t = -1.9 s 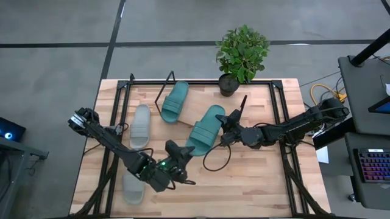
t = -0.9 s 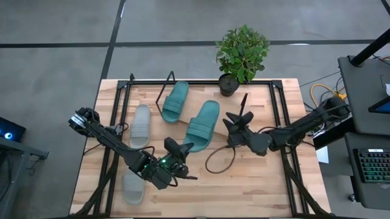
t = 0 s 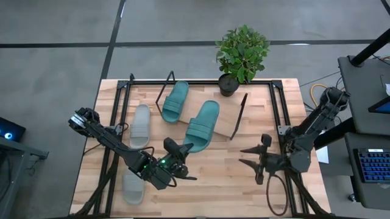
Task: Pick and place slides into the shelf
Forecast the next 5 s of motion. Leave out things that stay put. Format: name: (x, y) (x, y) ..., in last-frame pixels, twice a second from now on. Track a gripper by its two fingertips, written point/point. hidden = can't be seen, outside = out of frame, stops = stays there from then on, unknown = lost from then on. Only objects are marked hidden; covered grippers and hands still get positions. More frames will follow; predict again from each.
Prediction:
teal slide sandal: (202, 127) (200, 125) (198, 121) (197, 116) (198, 115) (198, 114) (197, 110) (196, 108) stops
robot's left gripper: (193, 144)/(193, 145) (193, 144)/(193, 144) (192, 140)/(192, 140) (192, 132)/(193, 133) (193, 130)/(193, 130) (193, 128)/(193, 128) (193, 125)/(193, 126) (191, 124)/(191, 125) (190, 123)/(190, 124) (190, 122)/(190, 123) (193, 124)/(193, 125)

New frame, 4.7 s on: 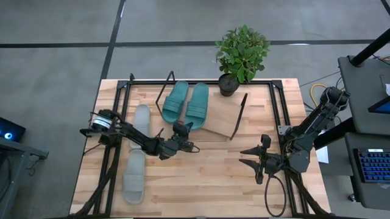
robot's left gripper: (192, 123)/(192, 124) (193, 124)/(193, 124) (188, 123)/(188, 123) (188, 121)/(188, 121) (188, 120)/(188, 121) (188, 121)/(187, 124) (181, 122)/(181, 126) (184, 125)/(184, 130) (185, 115)/(185, 119) (186, 111)/(186, 115) (188, 110)/(187, 112)

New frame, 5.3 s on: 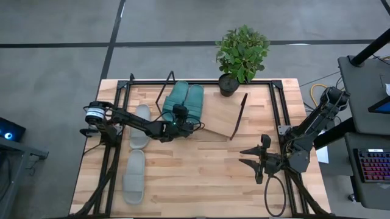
robot's left gripper: (188, 111)/(188, 111) (187, 109)/(187, 109) (187, 110)/(186, 110) (187, 109)/(187, 113) (187, 114)/(188, 119) (185, 137)/(186, 144) (185, 146)/(185, 153) (166, 138)/(167, 145) (149, 131)/(153, 136) (144, 125)/(147, 130) (143, 124)/(146, 129)

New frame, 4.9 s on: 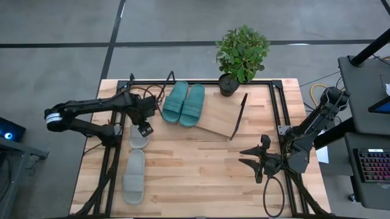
light gray slide sandal: (140, 127) (140, 126) (140, 126) (140, 127) (139, 129) (139, 129) (140, 127) (137, 124) (136, 121) (137, 115) (144, 107)
robot's left gripper: (143, 123)/(146, 128) (142, 124)/(144, 129) (141, 120)/(143, 125) (141, 123)/(143, 128) (140, 126)/(142, 128) (140, 128)/(141, 128) (141, 125)/(141, 125) (138, 123)/(138, 123) (135, 120)/(135, 120) (138, 115)/(138, 115) (143, 107)/(143, 107)

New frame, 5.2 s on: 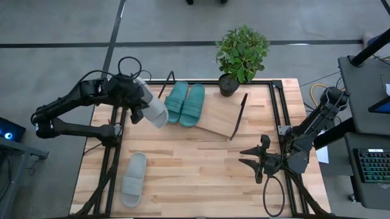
light gray slide sandal: (148, 103) (164, 101) (178, 100) (188, 103) (195, 109) (198, 112) (198, 114) (200, 117) (201, 118) (203, 120) (204, 125)
robot's left gripper: (148, 105)/(148, 105) (162, 101)/(162, 101) (180, 107)/(180, 107) (193, 114)/(193, 115) (200, 118)/(200, 118) (203, 120)/(203, 120) (203, 124)/(203, 124) (208, 129)/(208, 129) (208, 130)/(208, 130) (207, 130)/(207, 133) (199, 126)/(199, 132)
robot's right gripper: (239, 159)/(240, 153) (239, 159)/(240, 153) (234, 151)/(236, 142) (224, 139)/(227, 128) (223, 136)/(225, 125) (222, 131)/(225, 119) (221, 128)/(225, 115) (221, 129)/(224, 118) (222, 125)/(222, 124) stops

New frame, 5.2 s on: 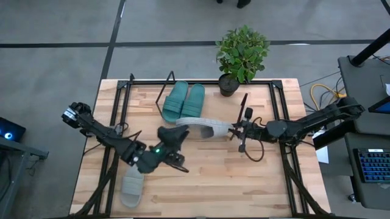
light gray slide sandal: (205, 127) (215, 132) (220, 147) (224, 153) (227, 149) (229, 147) (230, 140) (232, 137) (233, 134) (234, 131) (235, 129)
robot's left gripper: (188, 125)/(188, 130) (185, 134)/(185, 137) (188, 138)/(188, 141) (193, 135)/(191, 136) (199, 137)/(197, 137) (200, 139)/(197, 138) (202, 138)/(200, 135) (206, 132)/(203, 130) (206, 130)/(203, 128) (207, 126)/(204, 124) (209, 126)/(206, 124)
robot's right gripper: (224, 126)/(224, 126) (234, 131)/(234, 131) (240, 147)/(240, 146) (246, 153)/(246, 153) (246, 150)/(246, 149) (248, 147)/(248, 146) (250, 143)/(250, 142) (251, 143)/(250, 142) (252, 140)/(252, 140) (253, 137)/(253, 136) (254, 134)/(254, 133)

